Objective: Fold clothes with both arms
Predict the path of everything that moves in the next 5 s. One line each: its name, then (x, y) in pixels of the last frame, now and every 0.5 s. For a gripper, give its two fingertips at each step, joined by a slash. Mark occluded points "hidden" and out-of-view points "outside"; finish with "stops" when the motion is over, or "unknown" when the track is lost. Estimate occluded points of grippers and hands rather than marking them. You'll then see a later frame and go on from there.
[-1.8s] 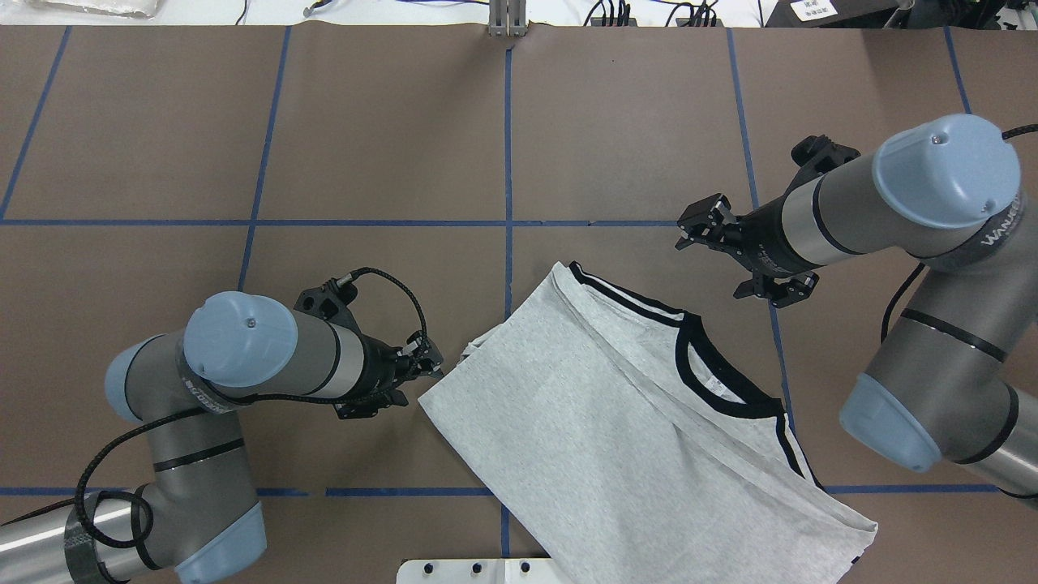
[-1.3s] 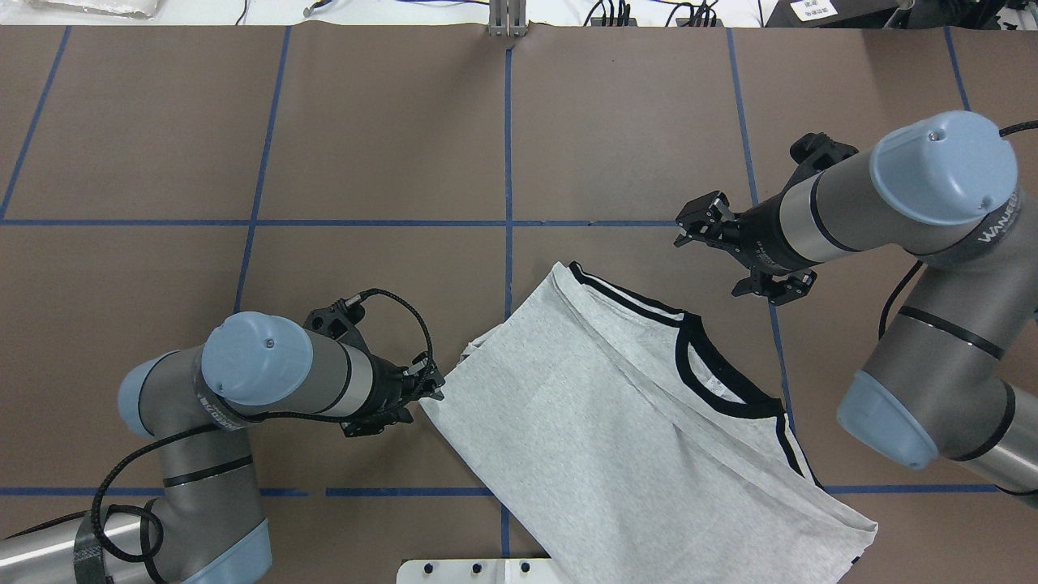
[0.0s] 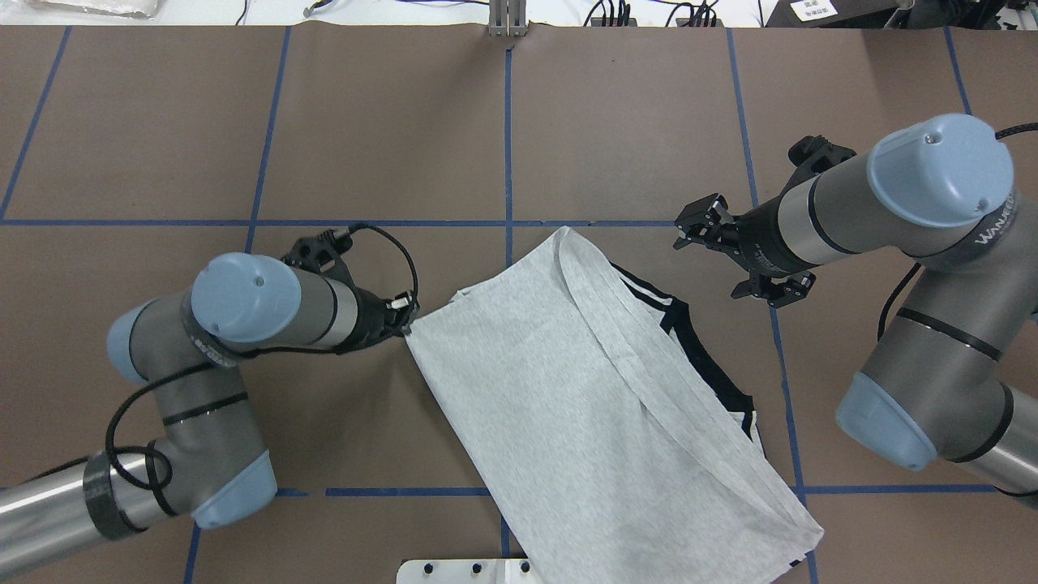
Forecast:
grey T-shirt with black trim: (603, 417) (554, 345) (507, 277) (502, 268) stops
robot's left gripper: (408, 333)/(409, 333) (400, 190)/(401, 190) (417, 97)/(418, 96) (428, 80)/(430, 79) (392, 102)/(415, 91) (365, 115)/(388, 105) (361, 118)/(384, 107) (356, 123)/(380, 112) (349, 129)/(374, 118) stops
robot's right gripper: (679, 245)/(731, 290) (679, 244)/(731, 288) (678, 240)/(730, 284) (653, 239)/(705, 280) (607, 259)/(665, 284) (575, 309)/(637, 309) (556, 333)/(616, 320) (556, 347)/(614, 329) (582, 353)/(638, 331) (644, 341)/(699, 313) (622, 318)/(679, 290)

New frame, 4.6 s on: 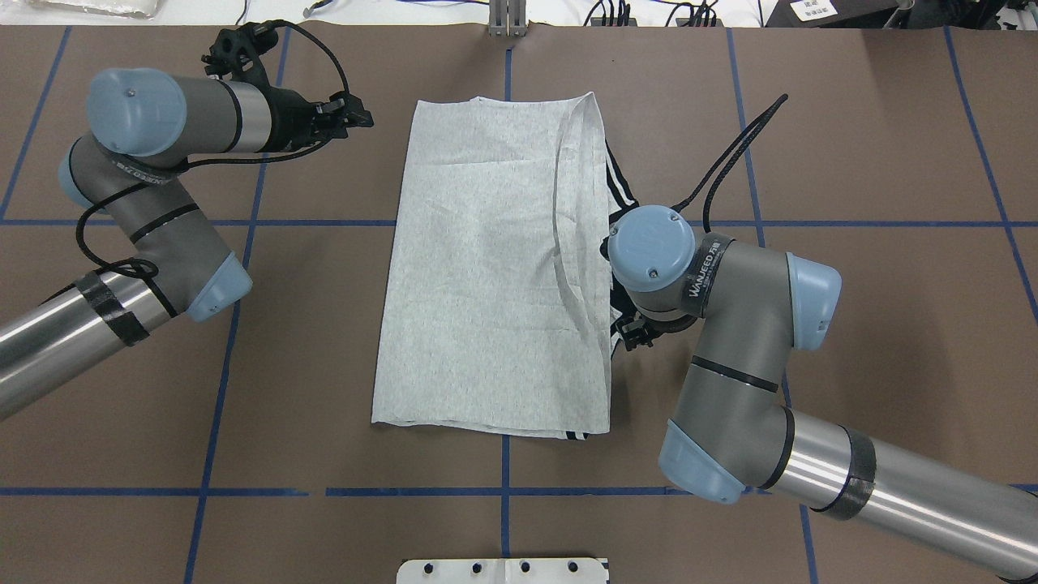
robot's right gripper: (648, 340)/(703, 312) (609, 310)/(666, 284) (554, 282)/(610, 261) (556, 269)/(610, 248) (591, 247)/(644, 225) (647, 220)/(699, 194) (630, 220)/(687, 204) (586, 286)/(647, 296) (562, 338)/(611, 377) (557, 377)/(599, 426) (557, 387)/(596, 435)

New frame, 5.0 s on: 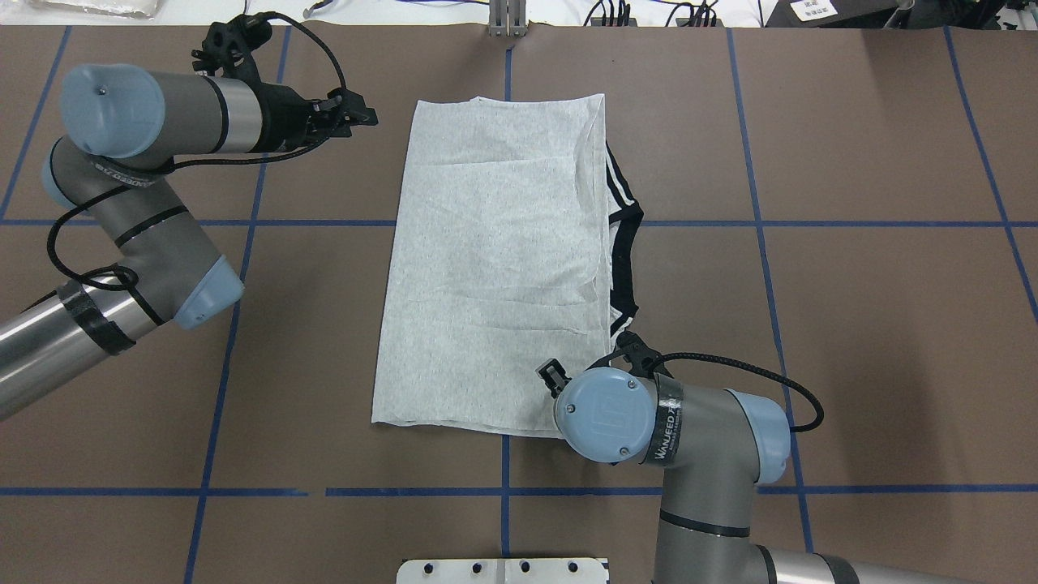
grey T-shirt with black trim: (501, 268) (501, 268) (508, 273) (515, 279) (518, 282) (518, 284) (519, 286) (519, 286) (519, 286) (519, 286) (520, 297)
robot's left gripper: (351, 129)/(376, 118) (352, 128)/(376, 116) (353, 127)/(377, 115) (381, 179)/(405, 160) (422, 331)/(446, 306) (384, 442)/(408, 418) (388, 452)/(412, 427) (392, 454)/(416, 431) (401, 451)/(418, 434) (412, 440)/(413, 439) (413, 439)/(414, 437)
robot's right gripper: (557, 387)/(596, 435) (561, 393)/(589, 427) (571, 406)/(575, 412) (589, 409)/(594, 415) (599, 413)/(603, 419) (599, 416)/(603, 421) (597, 415)/(602, 421) (597, 415)/(602, 420) (597, 415)/(602, 420) (597, 415)/(602, 421) (593, 424)/(597, 429)

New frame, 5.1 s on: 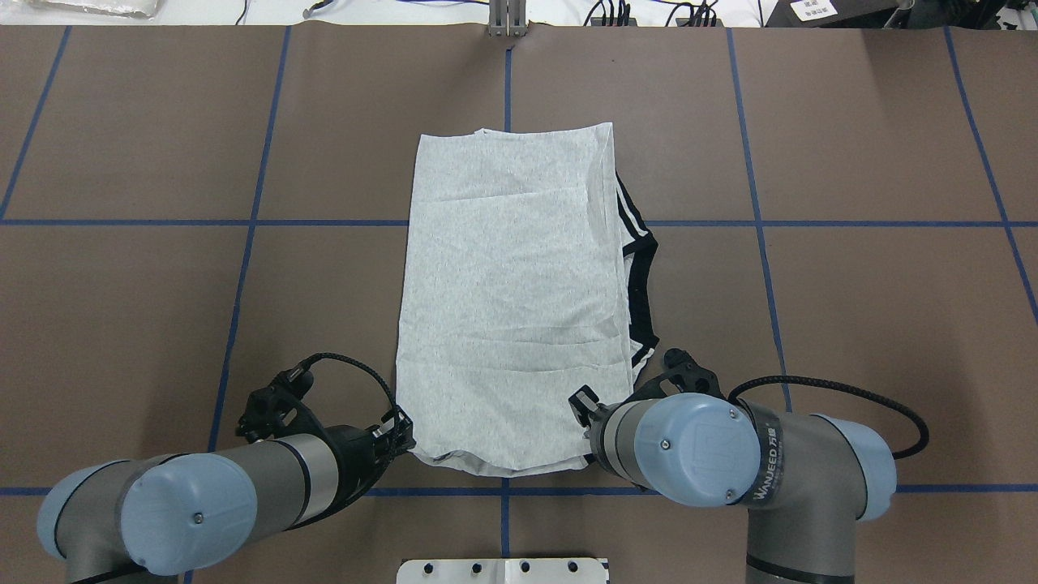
grey T-shirt with black trim: (521, 302) (522, 334) (522, 347) (525, 303) (532, 273) (530, 260) (527, 242) stops
robot's left gripper: (409, 442)/(411, 441) (404, 495)/(406, 493) (407, 481)/(409, 479) (410, 359)/(412, 357) (411, 236)/(413, 235) (414, 191)/(416, 190) (377, 154)/(404, 139) (337, 136)/(389, 116) (247, 115)/(301, 119) (68, 78)/(123, 101) outside
robot's right gripper: (591, 433)/(596, 439) (598, 472)/(603, 478) (607, 450)/(612, 457) (618, 341)/(623, 348) (612, 244)/(617, 250) (596, 193)/(601, 199) (605, 125)/(635, 151) (655, 94)/(704, 125) (755, 89)/(811, 106) (919, 79)/(979, 86) outside

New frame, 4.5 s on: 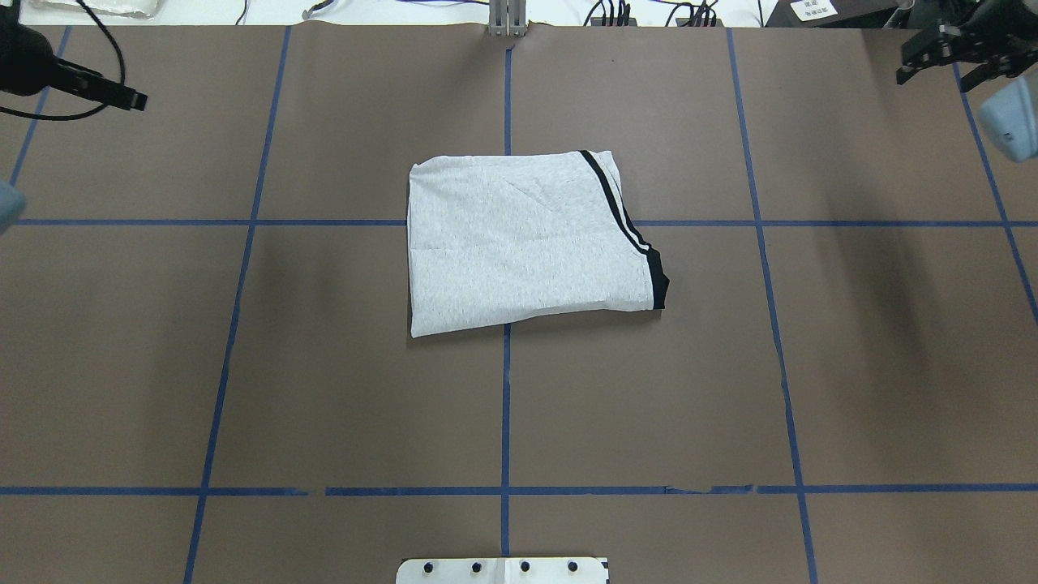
robot's left gripper: (86, 81)/(140, 103) outside outside outside stops
robot's right gripper: (903, 80)/(962, 87) outside outside outside outside outside outside outside stops

